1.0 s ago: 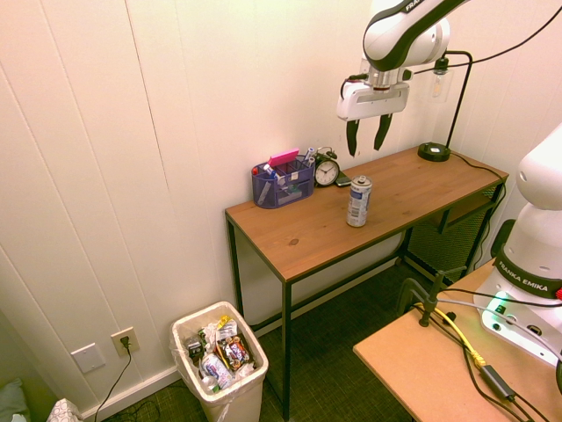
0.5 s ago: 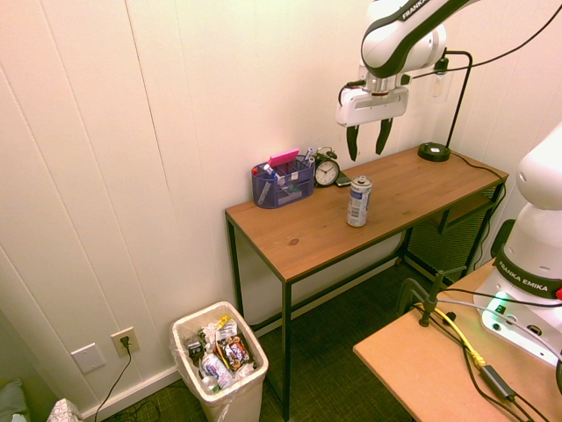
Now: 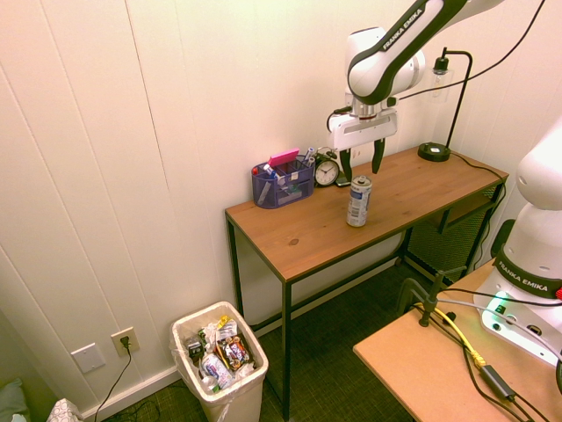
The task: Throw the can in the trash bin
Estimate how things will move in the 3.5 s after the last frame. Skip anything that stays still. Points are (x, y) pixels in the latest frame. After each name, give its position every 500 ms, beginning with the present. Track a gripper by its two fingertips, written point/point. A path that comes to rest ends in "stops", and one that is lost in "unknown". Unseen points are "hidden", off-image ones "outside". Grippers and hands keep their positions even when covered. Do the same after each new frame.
silver and blue drink can: (358, 201) (358, 201) (358, 201) (357, 200) (327, 180) (243, 179) (211, 189) (192, 195)
robot gripper: (350, 181)/(375, 173) (345, 195)/(371, 187) (346, 204)/(370, 195) (351, 205)/(366, 198) (321, 186)/(336, 179) (235, 186)/(255, 179) (203, 197)/(225, 188) (184, 204)/(207, 194)

